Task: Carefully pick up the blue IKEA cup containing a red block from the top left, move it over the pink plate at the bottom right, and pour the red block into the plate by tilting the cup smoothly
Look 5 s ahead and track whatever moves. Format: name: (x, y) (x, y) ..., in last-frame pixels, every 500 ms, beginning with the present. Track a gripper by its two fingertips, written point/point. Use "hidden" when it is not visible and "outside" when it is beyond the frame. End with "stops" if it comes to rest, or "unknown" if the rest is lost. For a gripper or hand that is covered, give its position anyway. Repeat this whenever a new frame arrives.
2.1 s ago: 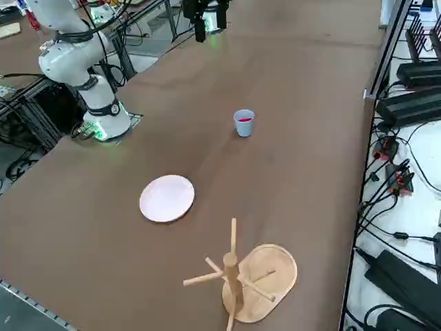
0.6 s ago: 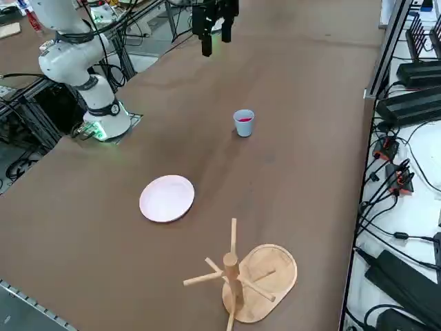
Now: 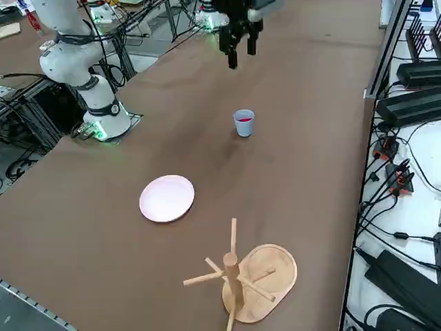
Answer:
gripper: (233, 68)/(252, 55) (241, 93)/(261, 81) (245, 99)/(264, 89) (241, 111)/(260, 101) (240, 114)/(258, 105) (241, 114)/(259, 105) (240, 116)/(258, 107) (241, 117)/(256, 110) (243, 117)/(254, 113) (248, 116)/(249, 115) (248, 116)/(249, 115)

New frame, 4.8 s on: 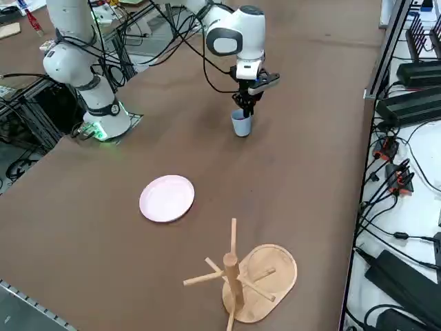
blue cup: (241, 123) (239, 121) (234, 114) (224, 105) (211, 109) (199, 116) (191, 126) (184, 136) (179, 141) (175, 146) (171, 148)
red block: (242, 122) (240, 121) (234, 113) (224, 105) (211, 109) (200, 116) (191, 126) (185, 134) hidden hidden hidden
gripper: (248, 116)/(249, 115) (247, 115)/(247, 115) (242, 107)/(242, 107) (231, 93)/(231, 93) (218, 95)/(218, 95) (204, 107)/(204, 107) (194, 117)/(194, 117) (185, 123)/(185, 123) (178, 131)/(178, 131) (171, 136)/(171, 136) (161, 135)/(161, 135)

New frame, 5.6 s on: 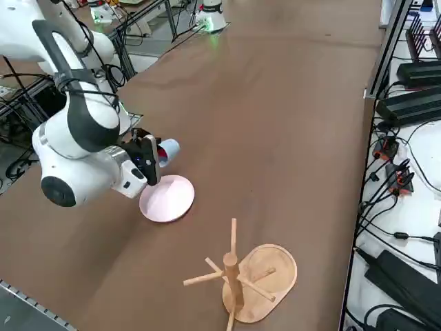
gripper: (159, 143)/(159, 142) (155, 143)/(154, 143) (154, 145)/(154, 145) (152, 145)/(152, 145) (149, 146)/(148, 145) (148, 146)/(148, 146) (148, 149)/(147, 149) (148, 152)/(148, 152) (149, 153)/(149, 152) (150, 149)/(150, 149) (150, 148)/(150, 148)

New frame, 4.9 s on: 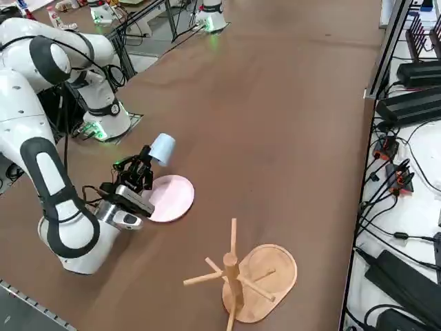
blue cup: (162, 149) (160, 148) (158, 148) (156, 147) (161, 153) (176, 146) (191, 138) (204, 133) (212, 131) (221, 126) (229, 121)
gripper: (150, 148)/(150, 148) (149, 148)/(149, 147) (147, 149)/(147, 148) (145, 149)/(144, 148) (149, 153)/(148, 153) (163, 141)/(162, 140) (184, 130)/(183, 129) (200, 120)/(200, 120) (214, 120)/(214, 119) (226, 116)/(227, 116) (237, 112)/(238, 112)

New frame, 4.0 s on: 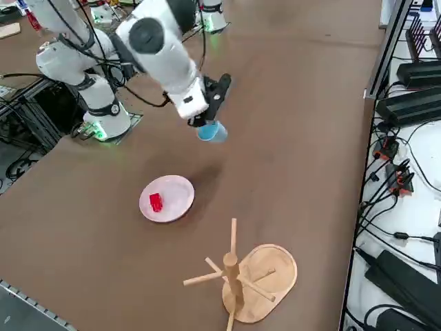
blue cup: (212, 131) (221, 126) (229, 121) (233, 120) (233, 123) (234, 125) (235, 126) stops
gripper: (214, 120)/(214, 119) (226, 116)/(227, 116) (237, 112)/(238, 112) (243, 113)/(244, 113) (241, 118)/(242, 118) (241, 120)/(241, 120) (245, 121)/(245, 120) (244, 122)/(244, 122) (244, 123)/(245, 122) (241, 123)/(248, 122) (240, 123)/(252, 120)

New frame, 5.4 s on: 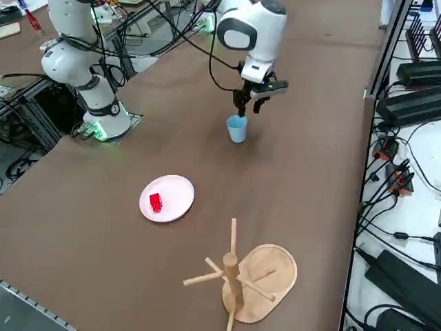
gripper: (241, 116)/(255, 113) (246, 100)/(265, 95) (253, 92)/(274, 84) (257, 97)/(272, 86) (244, 103)/(257, 89) (219, 55)/(237, 41) (196, 43)/(218, 28) (195, 57)/(217, 41) (195, 58)/(217, 43) (195, 55)/(217, 41) (196, 54)/(217, 40)

